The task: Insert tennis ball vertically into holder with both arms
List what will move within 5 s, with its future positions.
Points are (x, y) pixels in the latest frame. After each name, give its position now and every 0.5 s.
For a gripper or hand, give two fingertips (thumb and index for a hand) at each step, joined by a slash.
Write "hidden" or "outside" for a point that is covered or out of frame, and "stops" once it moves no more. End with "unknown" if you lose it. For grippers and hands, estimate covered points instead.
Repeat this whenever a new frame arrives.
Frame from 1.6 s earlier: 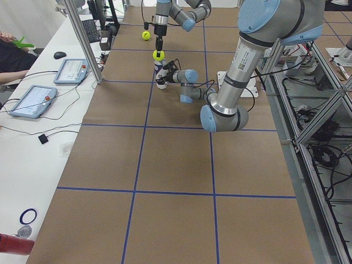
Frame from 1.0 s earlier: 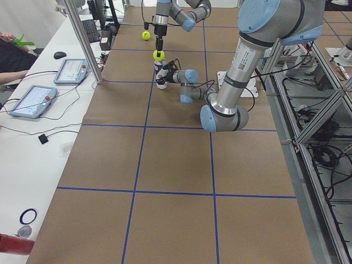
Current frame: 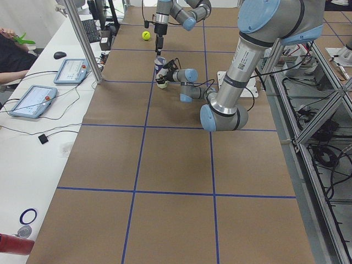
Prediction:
person's left hand: (12, 33)/(15, 36) (11, 32)/(15, 35) (11, 31)/(15, 34) (10, 29)/(14, 33) (10, 29)/(15, 33) (11, 29)/(15, 33) (10, 26)/(12, 28) (9, 21)/(6, 22) (8, 18)/(2, 18) stops
robot's right gripper: (158, 56)/(157, 53) (158, 55)/(157, 53) (148, 45)/(148, 42) (138, 34)/(138, 29) (141, 26)/(141, 21) (149, 29)/(147, 24) (150, 33)/(148, 28) (149, 36)/(146, 30) (148, 37)/(146, 32) (148, 39)/(146, 34) (148, 39)/(146, 35)

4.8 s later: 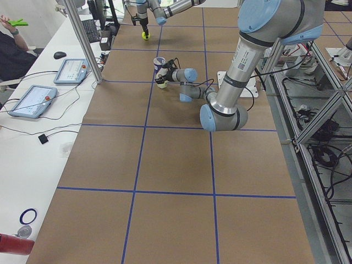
yellow tennis ball: (146, 36) (140, 35) (135, 35) (132, 36) (144, 44) (152, 50) (155, 55) (158, 59) (159, 61) stops
robot's right gripper: (148, 40)/(146, 34) (142, 36)/(140, 33) (130, 33)/(130, 30) (134, 41)/(135, 39) (145, 46)/(145, 45) (154, 56)/(154, 54) (157, 59)/(157, 57) (159, 57)/(158, 53) (159, 55)/(159, 52) (160, 54)/(159, 51) (159, 55)/(159, 54)

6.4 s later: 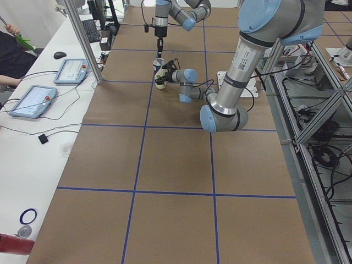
person's left hand: (12, 27)/(6, 26) (11, 35)/(11, 37) (13, 42)/(13, 46) (14, 47)/(12, 52) (13, 50)/(11, 55) (13, 53)/(10, 58) stops
robot's left gripper: (156, 81)/(164, 74) (155, 80)/(163, 74) (157, 83)/(165, 77) (164, 94)/(173, 87) (157, 98)/(167, 90) (139, 117)/(149, 107) (128, 139)/(138, 128) (115, 168)/(126, 155) (124, 189)/(133, 172) (132, 192)/(141, 173) (143, 195)/(149, 176)
robot's right gripper: (159, 58)/(159, 58) (159, 58)/(159, 57) (157, 55)/(157, 51) (154, 51)/(155, 48) (145, 37)/(147, 34) (142, 24)/(144, 20) (146, 15)/(148, 10) (156, 7)/(155, 3) (169, 8)/(168, 4) (170, 7)/(169, 3) (170, 4)/outside

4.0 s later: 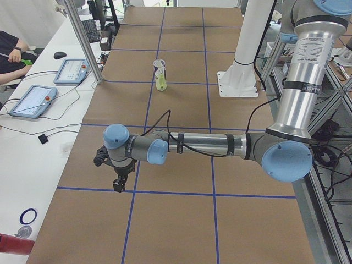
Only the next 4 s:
robot's left gripper: (123, 188)/(133, 171) (132, 192)/(140, 174) (142, 194)/(149, 175) (145, 197)/(152, 178) (146, 193)/(152, 174) stops

